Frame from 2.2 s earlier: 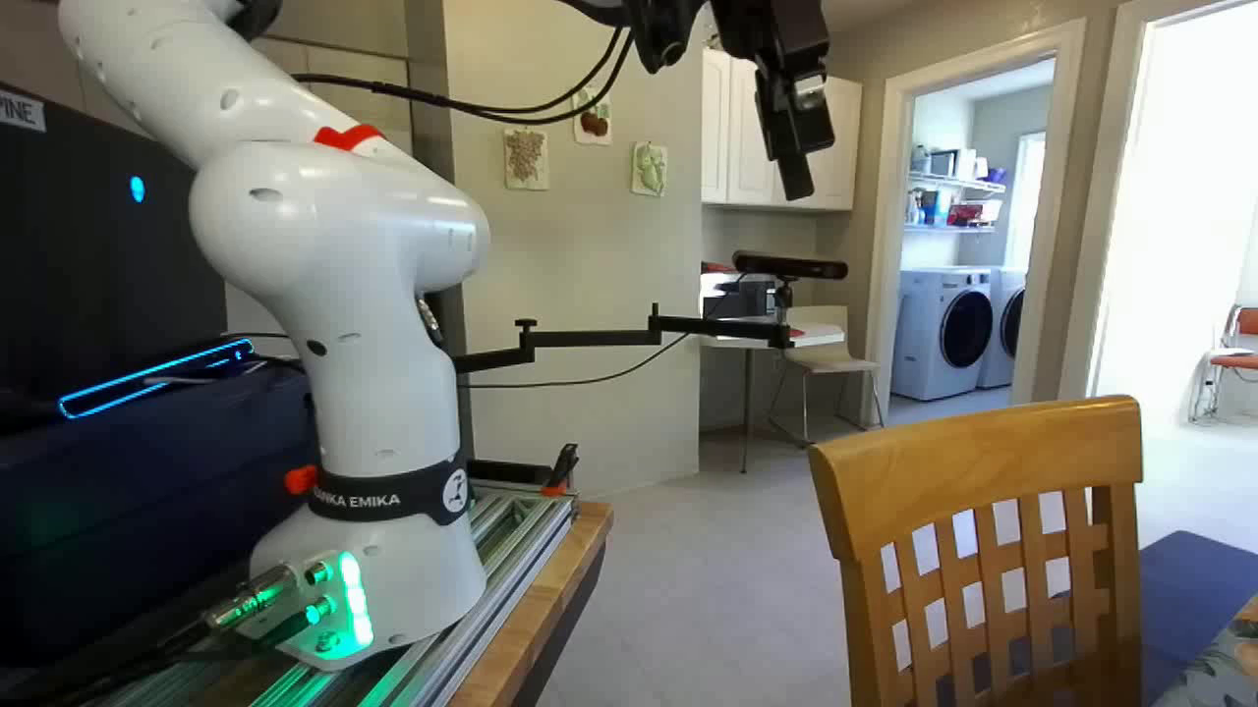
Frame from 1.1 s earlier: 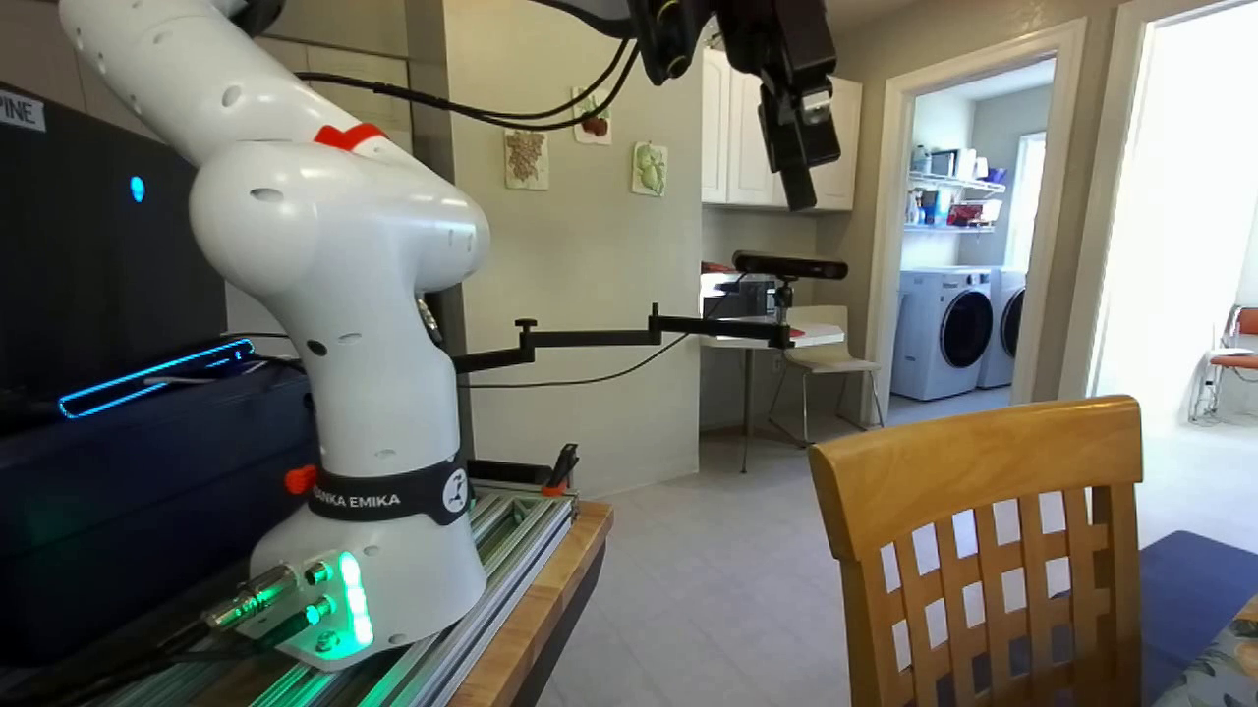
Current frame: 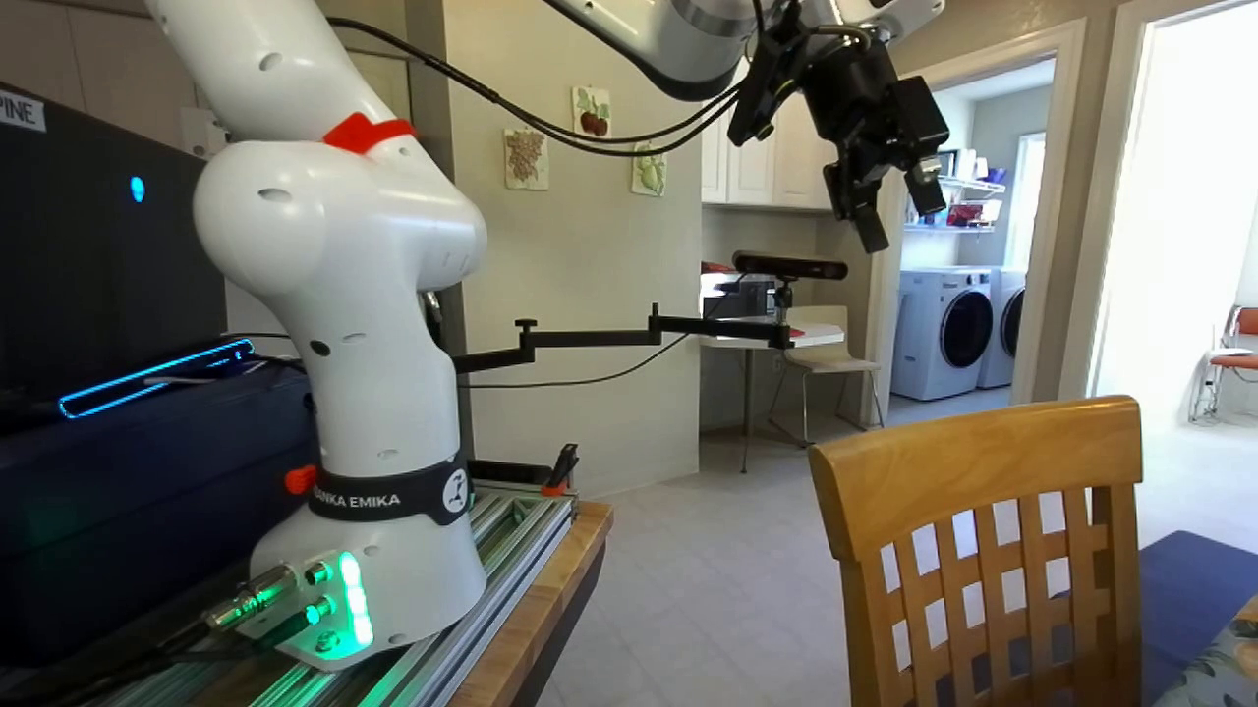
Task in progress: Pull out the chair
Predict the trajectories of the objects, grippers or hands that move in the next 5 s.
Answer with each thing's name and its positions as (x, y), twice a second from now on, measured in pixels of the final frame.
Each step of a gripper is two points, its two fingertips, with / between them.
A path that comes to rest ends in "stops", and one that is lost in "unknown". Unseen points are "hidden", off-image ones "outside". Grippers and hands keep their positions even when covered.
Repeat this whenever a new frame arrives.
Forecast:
gripper: (935, 210)/(882, 248) (941, 219)/(888, 253) (998, 235)/(937, 264) (1027, 291)/(959, 315) (994, 333)/(930, 348) (1013, 356)/(946, 364) (1016, 364)/(949, 369) (1007, 374)/(941, 377) (1006, 404)/(941, 400) (1024, 414)/(979, 410) (1013, 420)/(992, 417)

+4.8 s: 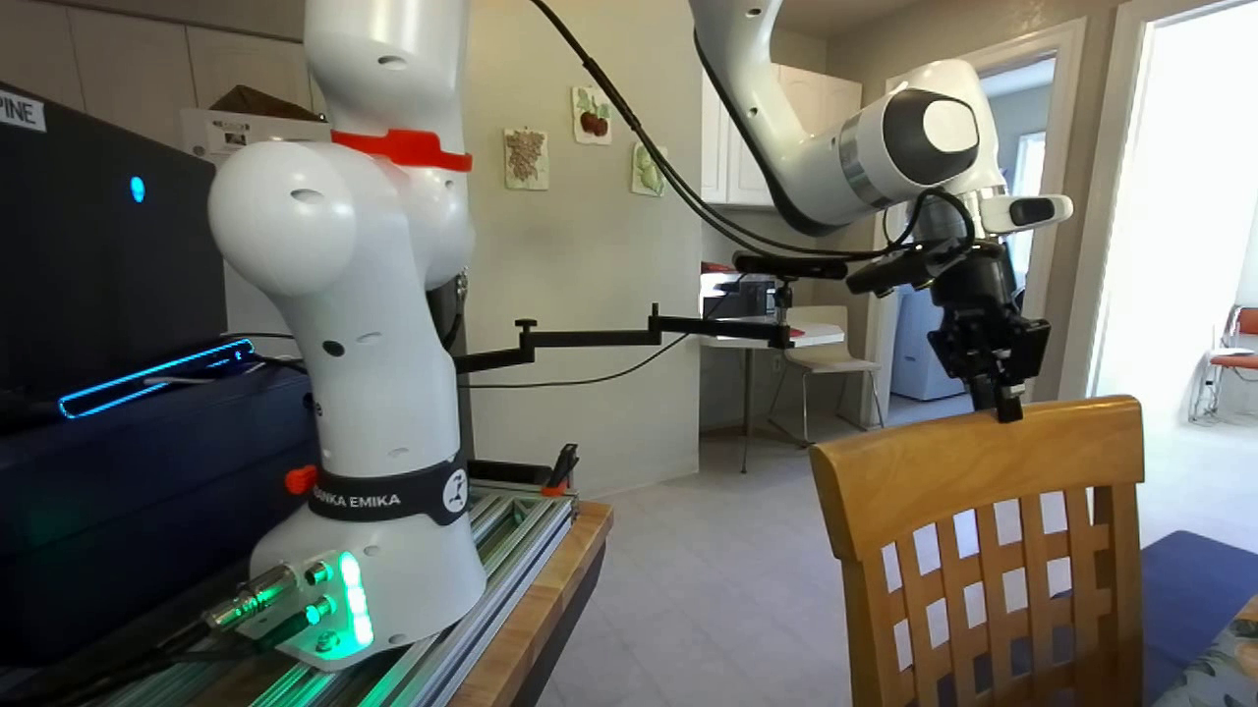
wooden lattice-back chair: (987, 548) (983, 548) (962, 543) (939, 540) (953, 543) stops
gripper: (1014, 420)/(991, 417) (1010, 420)/(989, 417) (986, 414)/(967, 409) (961, 408)/(945, 401) (1000, 413)/(981, 406) (1004, 415)/(981, 407) (1010, 422)/(962, 406) (1027, 429)/(977, 415) (1014, 442)/(990, 435) (1006, 441)/(989, 436) (1002, 440)/(983, 435)

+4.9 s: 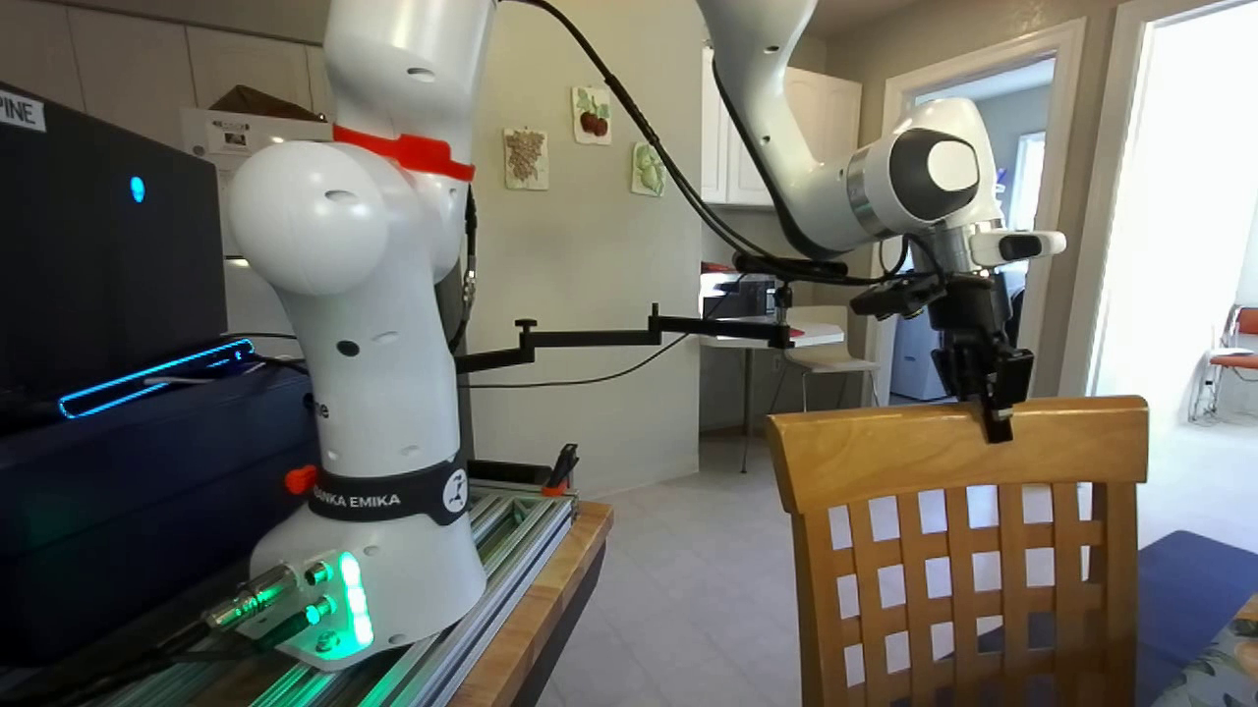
wooden lattice-back chair: (963, 544) (952, 542) (934, 540) (921, 538) (905, 536) (889, 534) (872, 531) (862, 530) (851, 530) stops
gripper: (1002, 440)/(984, 435) (990, 437)/(970, 431) (968, 431)/(947, 425) (953, 427)/(931, 422) (932, 421)/(909, 417) (907, 416)/(884, 414) (879, 412)/(856, 410) (868, 410)/(845, 408) (856, 409)/(834, 407) stops

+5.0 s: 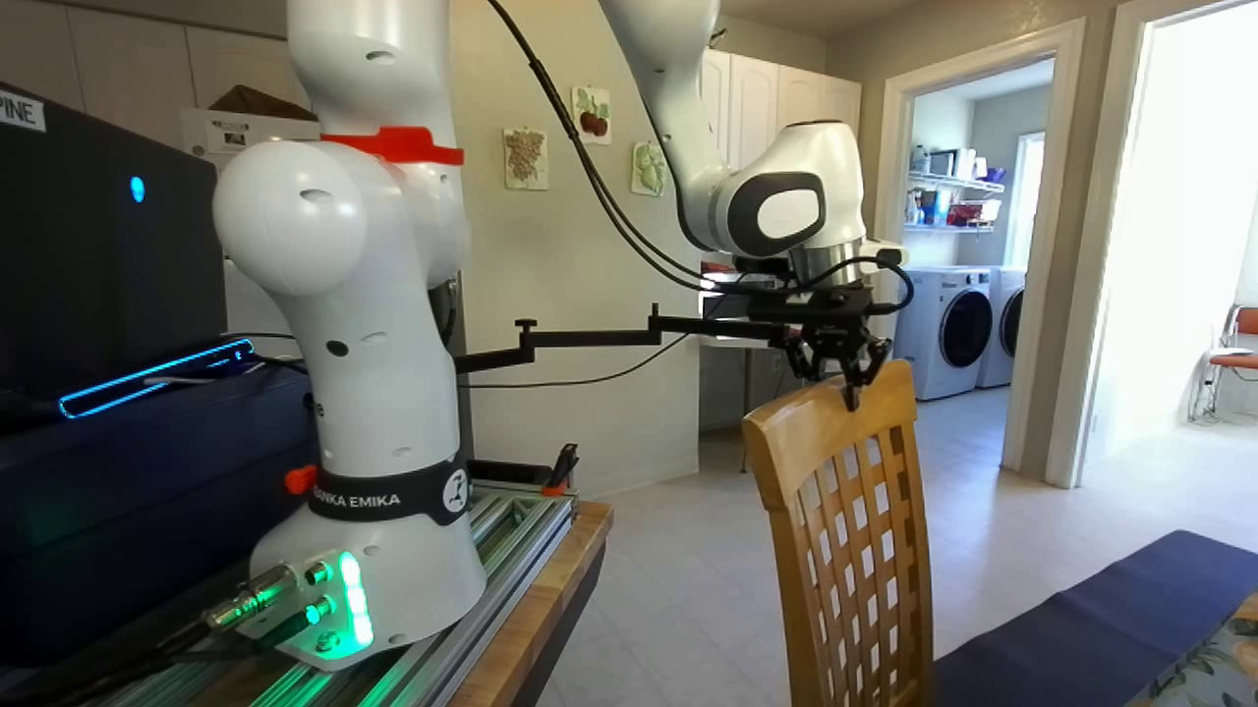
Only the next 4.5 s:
wooden lattice-back chair: (847, 530) (832, 528) (818, 526) (813, 526) stops
gripper: (852, 407)/(831, 404) (841, 404)/(820, 400) (824, 402)/(803, 398) (821, 402)/(800, 399) (814, 399)/(763, 390) (814, 384)/(756, 373) (829, 340)/(770, 332) (857, 327)/(795, 319) (901, 315)/(838, 309) (921, 310)/(859, 307)

